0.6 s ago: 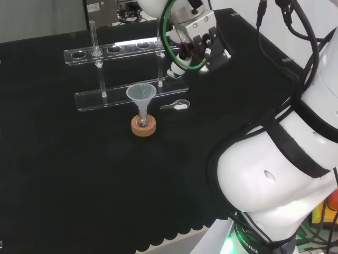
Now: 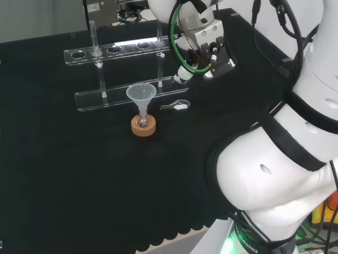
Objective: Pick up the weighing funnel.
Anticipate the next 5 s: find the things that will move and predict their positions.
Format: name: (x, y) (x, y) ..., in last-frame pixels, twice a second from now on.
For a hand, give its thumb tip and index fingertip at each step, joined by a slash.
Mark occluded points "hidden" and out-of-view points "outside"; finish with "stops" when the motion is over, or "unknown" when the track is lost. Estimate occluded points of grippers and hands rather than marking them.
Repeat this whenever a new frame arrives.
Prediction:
robot hand: (175, 79)/(178, 61) (180, 85)/(182, 66) (185, 90)/(186, 71) (185, 96)/(184, 77) (182, 101)/(182, 82) (180, 105)/(180, 86) (179, 108)/(179, 91) (178, 110)/(178, 94) (178, 111)/(179, 95) stops

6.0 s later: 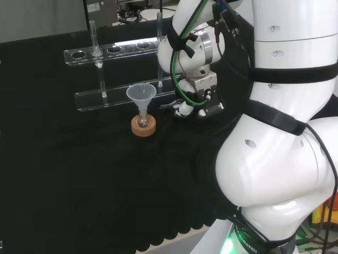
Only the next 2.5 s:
clear glass weighing funnel: (175, 104) (175, 104) (175, 104) (178, 99) (181, 89) (186, 80)
robot hand: (176, 111)/(178, 99) (176, 110)/(178, 100) (176, 109)/(179, 99) (179, 104)/(181, 95) (183, 94)/(186, 85) (189, 86)/(191, 76)

